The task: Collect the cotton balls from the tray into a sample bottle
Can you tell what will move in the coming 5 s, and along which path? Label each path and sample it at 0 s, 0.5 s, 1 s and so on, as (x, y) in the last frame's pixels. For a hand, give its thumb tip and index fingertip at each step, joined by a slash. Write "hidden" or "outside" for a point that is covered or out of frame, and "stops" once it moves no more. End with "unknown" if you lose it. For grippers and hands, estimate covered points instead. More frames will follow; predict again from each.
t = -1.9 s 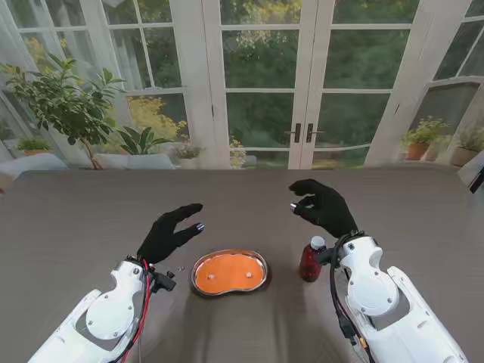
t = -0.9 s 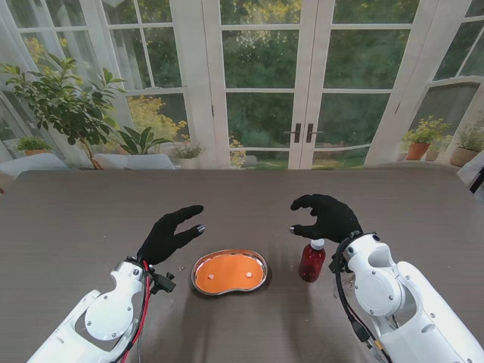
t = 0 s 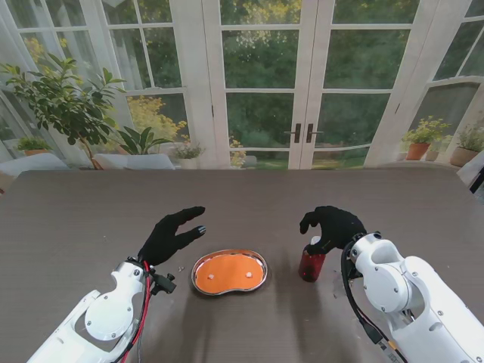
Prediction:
dark red translucent bottle: (312, 262) (312, 262) (313, 260) (314, 260) (312, 257) (301, 244) (282, 226) (259, 218) (244, 218) (239, 216) (232, 218)
white bottle cap: (318, 243) (318, 243) (318, 240) (316, 237) (312, 231) (300, 216) (283, 197) (263, 189) (250, 188) (244, 188) (238, 190)
left black-gloved robot hand: (204, 228)/(204, 209) (205, 229)/(204, 209) (205, 230)/(205, 210) (207, 230)/(206, 211) (213, 233)/(214, 215) (224, 235)/(222, 209) (234, 236)/(228, 200) (246, 233)/(240, 199) (252, 230)/(239, 198) (252, 225)/(235, 200) (246, 226)/(229, 202)
right black-gloved robot hand: (306, 250)/(302, 231) (310, 255)/(306, 238) (311, 253)/(307, 240) (309, 249)/(307, 240) (304, 243)/(302, 235) (291, 228)/(291, 221) (273, 209)/(274, 202) (252, 201)/(252, 192) (237, 200)/(238, 192) (231, 200)/(232, 191) (229, 196)/(231, 186)

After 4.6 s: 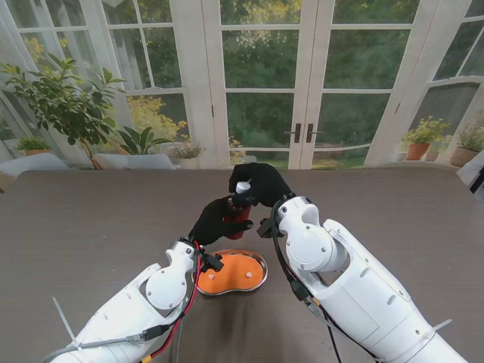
dark red translucent bottle: (238, 216) (231, 218) (223, 220) (217, 223) (214, 224) (214, 225) (213, 225) (212, 226) stops
white bottle cap: (243, 188) (236, 191) (230, 194) (225, 197) (224, 199) (224, 200) (222, 200) (222, 202) stops
left black-gloved robot hand: (252, 224)/(234, 200) (245, 227)/(228, 202) (238, 230)/(222, 204) (232, 233)/(217, 205) (230, 236)/(214, 206) (229, 237)/(213, 207) (228, 237)/(213, 208) (228, 239)/(213, 209) stops
right black-gloved robot hand: (231, 200)/(231, 191) (229, 195)/(231, 184) (227, 189)/(230, 178) (224, 188)/(228, 175) (216, 203)/(218, 185) (217, 207)/(223, 193) (220, 209)/(222, 194) (222, 212)/(217, 192) (224, 215)/(212, 190) (220, 207)/(226, 190) (217, 210)/(230, 198)

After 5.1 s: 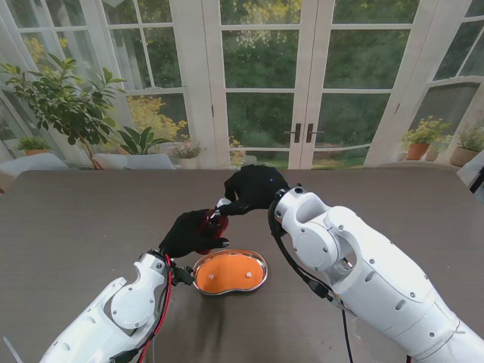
right black-gloved robot hand: (216, 211)/(230, 200) (222, 213)/(224, 197) (227, 216)/(219, 194) (225, 215)/(221, 195) (217, 211)/(230, 199) (218, 213)/(227, 202) (225, 215)/(220, 200) (224, 214)/(218, 196) (217, 214)/(225, 197) (215, 214)/(228, 203) (218, 215)/(224, 203)

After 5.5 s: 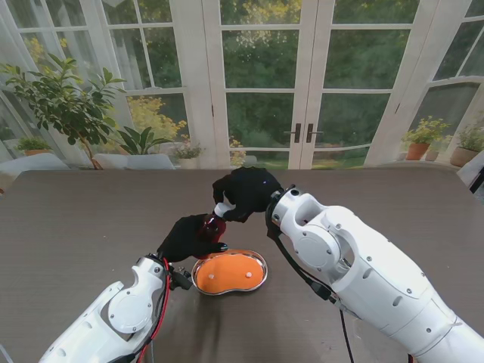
right black-gloved robot hand: (223, 216)/(218, 202) (225, 217)/(214, 203) (214, 214)/(220, 196) (212, 214)/(229, 204) (215, 217)/(228, 206) (221, 218)/(222, 205) (227, 221)/(216, 199) (222, 218)/(222, 198) (214, 214)/(230, 204) stops

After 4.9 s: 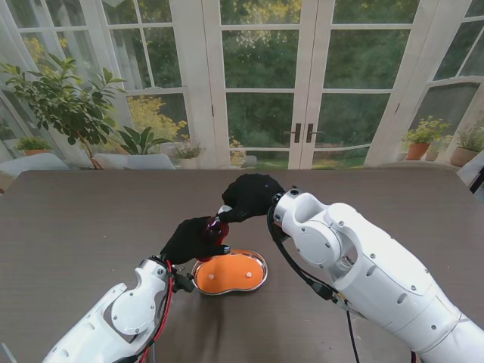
dark red translucent bottle: (213, 236) (213, 235) (213, 235) (211, 235) (207, 232) (204, 231) (201, 231) stops
white bottle cap: (225, 212) (225, 211) (226, 207) (235, 200) (262, 201) (284, 214) (295, 230) (299, 240) (300, 243) (301, 246) (301, 248)
left black-gloved robot hand: (229, 250)/(213, 219) (229, 250)/(213, 219) (228, 250)/(213, 219) (225, 250)/(210, 219) (222, 247)/(206, 216) (219, 246)/(203, 216) (217, 246)/(200, 216) stops
right black-gloved robot hand: (216, 217)/(229, 206) (216, 217)/(229, 205) (217, 214)/(230, 201) (227, 207)/(239, 195) (254, 207)/(266, 196) (277, 219)/(287, 208) (289, 236)/(298, 224) (294, 246)/(301, 234) (295, 248)/(302, 237) (296, 246)/(302, 234) (297, 241)/(302, 229)

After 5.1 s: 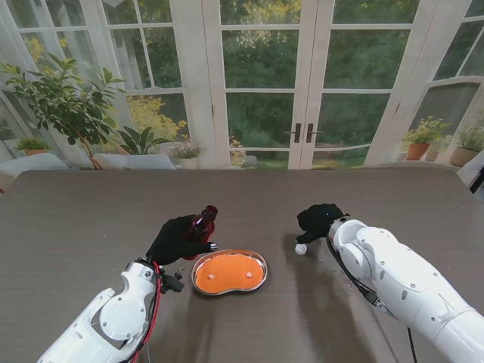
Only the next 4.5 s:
right black-gloved robot hand: (297, 240)/(302, 228) (273, 232)/(275, 219) (238, 245)/(236, 231) (223, 260)/(219, 248) (216, 270)/(210, 258) (212, 277)/(206, 266) (211, 280)/(205, 270) stops

